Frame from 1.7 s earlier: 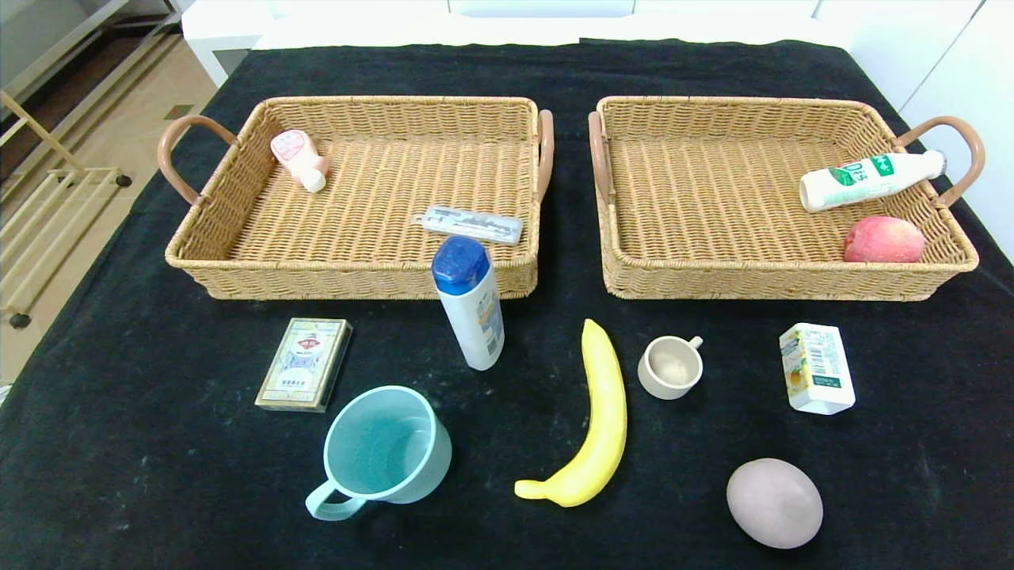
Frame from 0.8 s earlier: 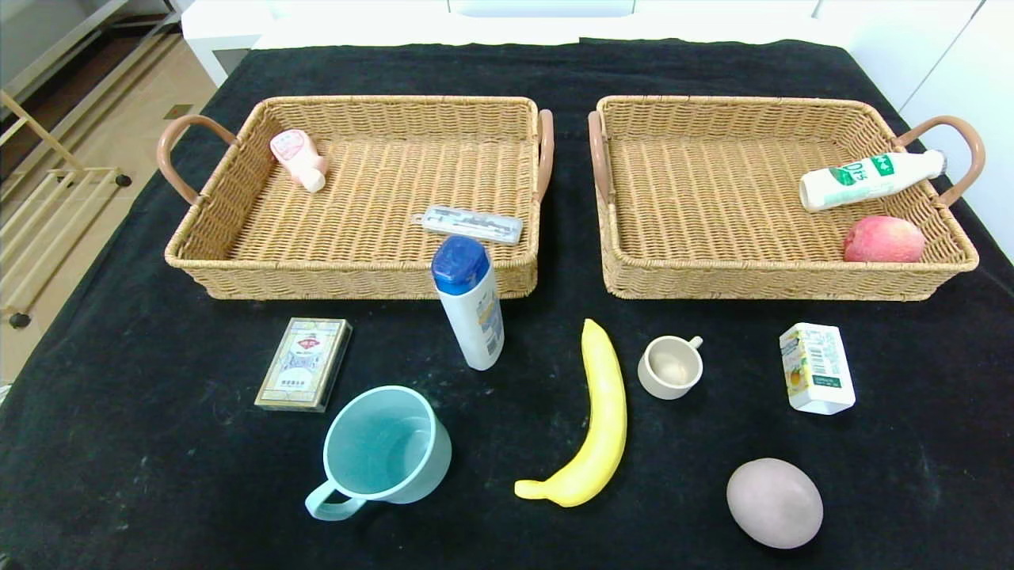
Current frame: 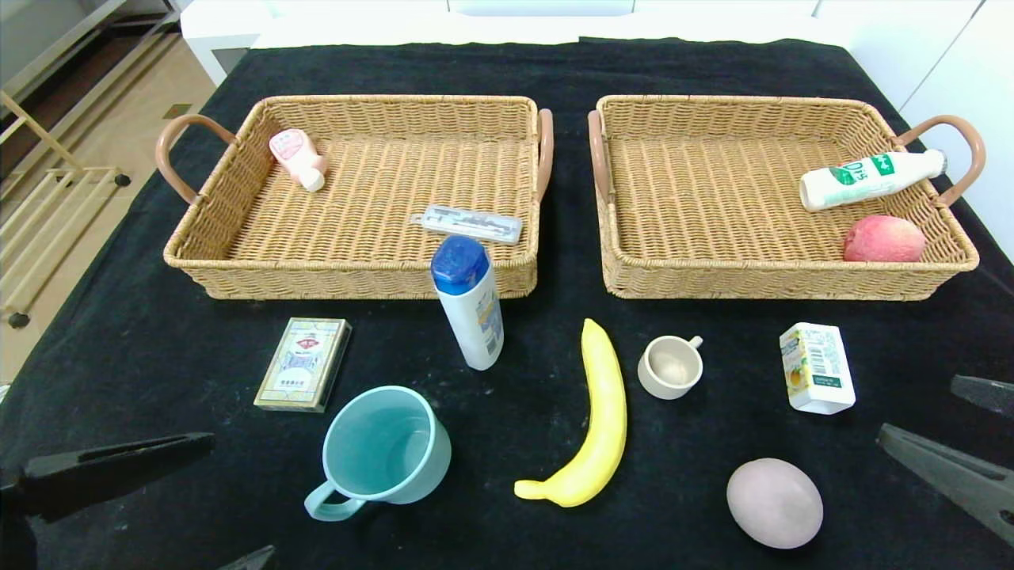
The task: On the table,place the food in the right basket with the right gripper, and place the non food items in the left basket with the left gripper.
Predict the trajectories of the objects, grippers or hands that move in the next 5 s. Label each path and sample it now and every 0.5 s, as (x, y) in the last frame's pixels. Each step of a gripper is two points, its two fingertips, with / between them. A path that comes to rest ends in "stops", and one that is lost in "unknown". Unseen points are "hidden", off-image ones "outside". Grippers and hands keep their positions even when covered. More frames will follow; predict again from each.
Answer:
left gripper: (214, 439)/(272, 549) (242, 411)/(310, 508) (270, 383)/(347, 467) (263, 369)/(346, 446) (255, 365)/(339, 443) (250, 363)/(334, 442) (244, 360)/(328, 440) (239, 358)/(323, 437) (235, 358)/(318, 437) stops
right gripper: (881, 432)/(952, 383) (847, 418)/(922, 373) (812, 404)/(892, 364) (800, 378)/(886, 343) (789, 339)/(858, 325) (778, 336)/(845, 329) (768, 346)/(841, 339) (758, 356)/(837, 349) (771, 362)/(839, 357) stops

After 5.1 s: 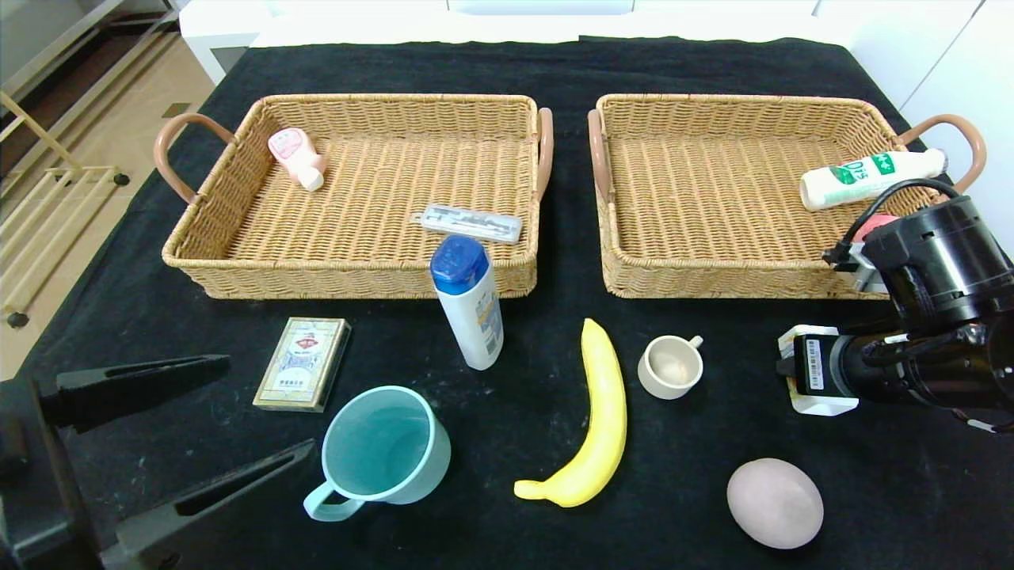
small white drink carton: (818, 370) (847, 355) (858, 271) (811, 202) (775, 187) (746, 194) (726, 209) stops
left gripper: (230, 363)/(314, 445) (226, 364)/(311, 450) (225, 364)/(311, 451) (228, 365)/(313, 454) (232, 368)/(317, 457) (235, 369)/(318, 459) (235, 370)/(319, 461) (237, 373)/(321, 466) stops
right gripper: (776, 366)/(838, 361) (797, 354)/(863, 348) (804, 274)/(875, 266) (767, 203)/(831, 199) (741, 188)/(797, 185) (721, 192)/(776, 187) (716, 217)/(777, 210) (741, 281)/(808, 273) (765, 345)/(840, 336) (745, 446)/(817, 427) (714, 491)/(802, 472)

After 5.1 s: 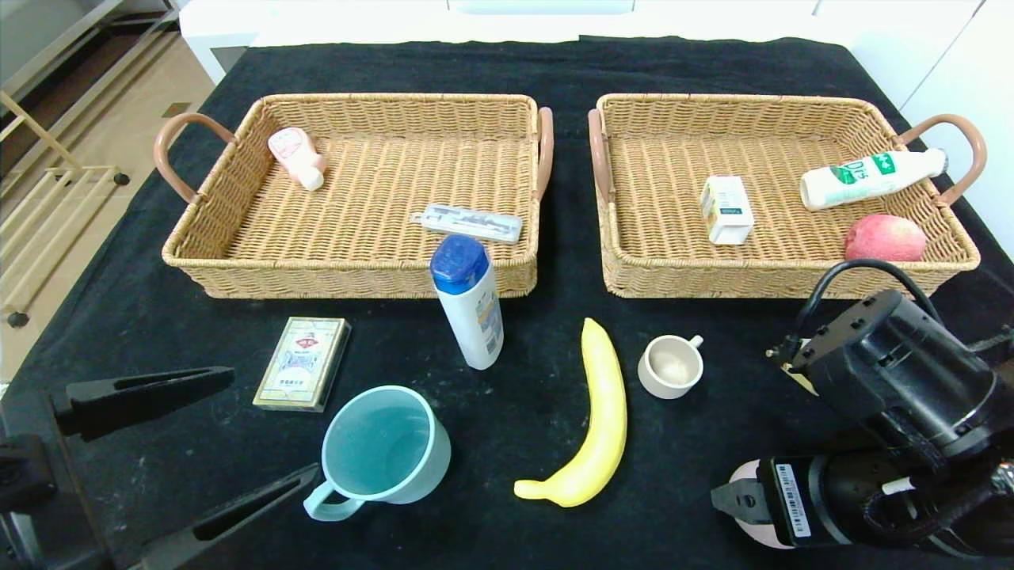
pale pink egg-shaped item: (775, 502) (775, 502) (775, 503) (776, 504) (781, 498) (805, 419) (793, 295) (756, 223) (726, 192) (715, 195) (703, 211)
right gripper: (710, 497)/(800, 478) (705, 508)/(808, 487) (720, 511)/(809, 490) (736, 514)/(809, 492) (753, 510)/(815, 488) (779, 427)/(838, 411) (766, 306)/(826, 292) (729, 229)/(786, 219) (699, 196)/(754, 188) (686, 197)/(744, 191) (675, 200)/(743, 193)

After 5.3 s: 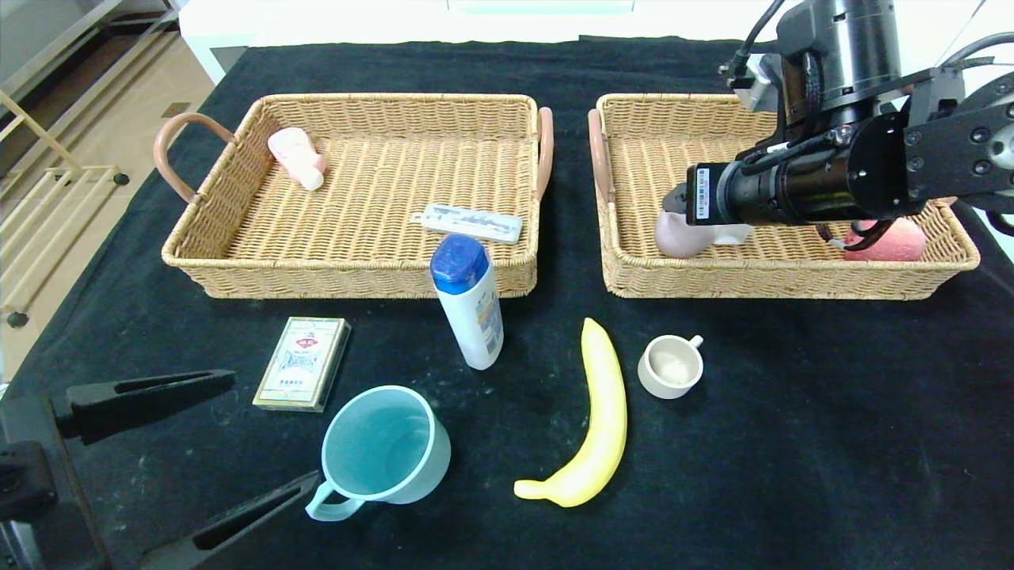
pale pink egg-shaped item: (684, 230) (648, 225) (648, 225) hidden (648, 225) stops
left gripper: (235, 377)/(318, 477) (235, 379)/(319, 478) (236, 380)/(320, 480) (232, 376)/(316, 478) (227, 371)/(313, 472) (221, 364)/(309, 462) (215, 363)/(304, 454) (207, 355)/(297, 446) (207, 357)/(297, 449) (205, 354)/(296, 447) (201, 346)/(292, 440)
right gripper: (662, 201)/(741, 192) (638, 244)/(717, 233) (580, 340)/(659, 329) (551, 401)/(633, 391) (536, 424)/(622, 415) (527, 430)/(620, 422) (524, 432)/(621, 426) (541, 446)/(620, 438) (560, 451)/(613, 444) (573, 440)/(617, 434) (582, 420)/(628, 414)

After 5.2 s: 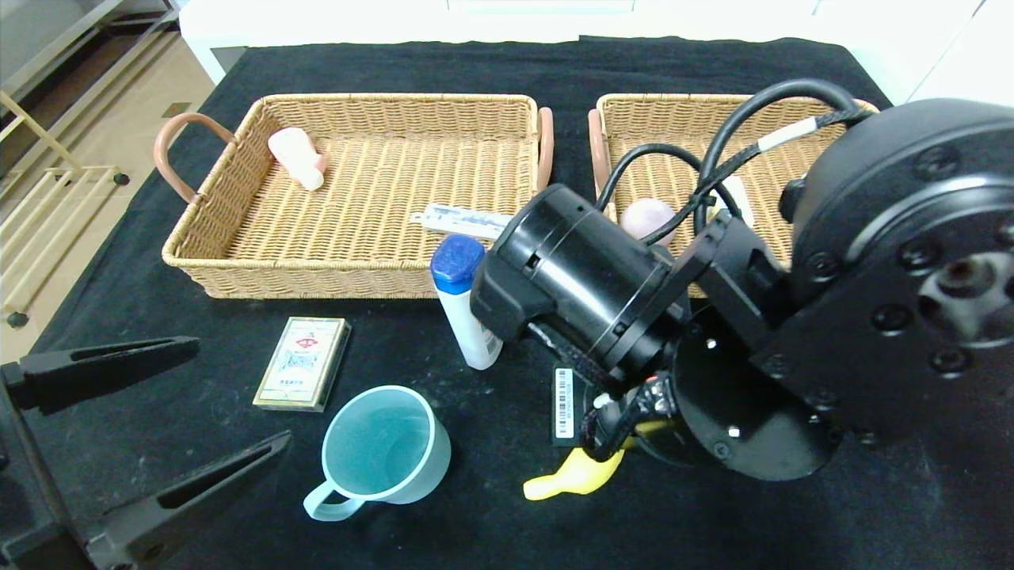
yellow banana: (607, 404) (659, 308) (712, 211) (751, 137) (736, 149) (732, 166) (737, 182) stops
left gripper: (200, 344)/(290, 437) (204, 348)/(294, 441) (208, 353)/(298, 445) (211, 357)/(301, 449) (214, 360)/(303, 452) (216, 362)/(304, 456) (218, 365)/(305, 460) (219, 367)/(307, 464) (219, 369)/(307, 467) stops
right gripper: (586, 412)/(632, 405) (643, 317)/(686, 314) (699, 223)/(741, 222) (742, 147)/(781, 149) (728, 145)/(767, 150) (719, 148)/(767, 159) (717, 181)/(776, 192) (715, 252)/(776, 248) (691, 334)/(751, 323) (673, 373)/(727, 353) (663, 375)/(718, 355)

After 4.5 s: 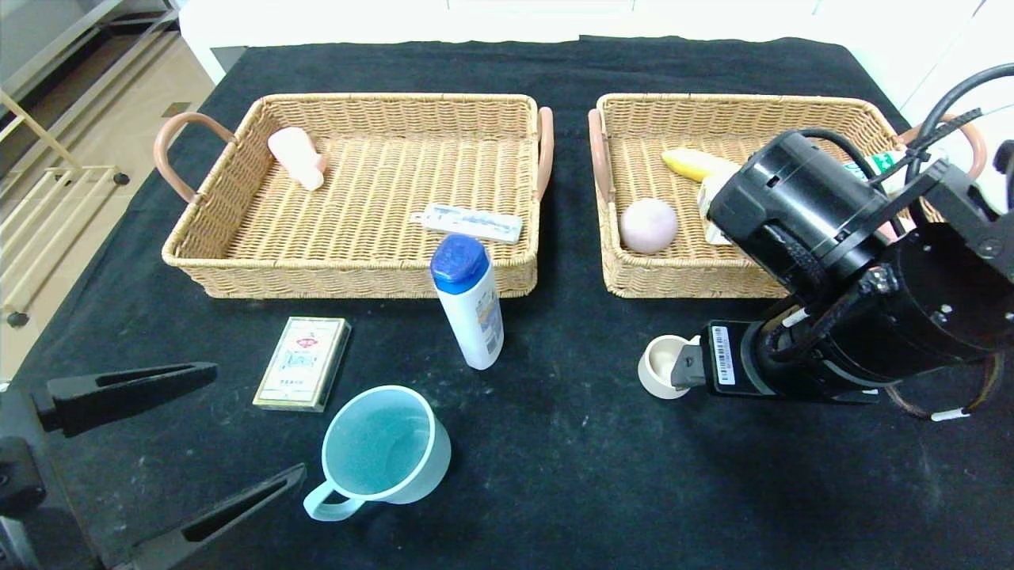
small beige cup: (670, 366) (670, 366) (670, 366) (670, 366) (670, 366) (674, 374) (689, 378) (673, 334) (657, 289) (615, 225) (547, 189)
right gripper: (672, 375)/(726, 355) (663, 375)/(718, 355) (659, 373)/(713, 353) (664, 369)/(714, 349) (664, 367)/(711, 348) (686, 372)/(708, 361) (692, 375)/(707, 366) (680, 330)/(694, 321) (667, 285)/(682, 277) (631, 223)/(646, 217) (559, 190)/(574, 186)

